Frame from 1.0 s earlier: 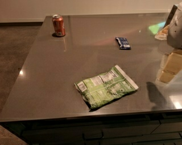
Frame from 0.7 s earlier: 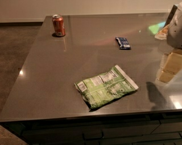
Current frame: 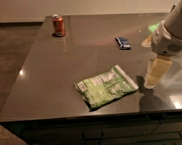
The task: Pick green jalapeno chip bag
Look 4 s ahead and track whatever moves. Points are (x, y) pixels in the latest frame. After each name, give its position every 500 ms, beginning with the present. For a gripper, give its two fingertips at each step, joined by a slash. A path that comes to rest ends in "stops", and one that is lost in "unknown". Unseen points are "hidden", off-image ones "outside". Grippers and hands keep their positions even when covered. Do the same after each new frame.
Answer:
green jalapeno chip bag: (105, 87) (105, 87) (105, 87) (105, 87) (105, 87) (105, 87) (106, 86) (107, 83) (110, 76)
robot gripper: (148, 87)/(142, 44) (138, 94)/(130, 54) (128, 99)/(120, 60) (120, 103)/(113, 64) (115, 106)/(107, 67) (111, 101)/(105, 74) (109, 95)/(106, 78) (110, 85)/(108, 79) (113, 76)/(111, 71)

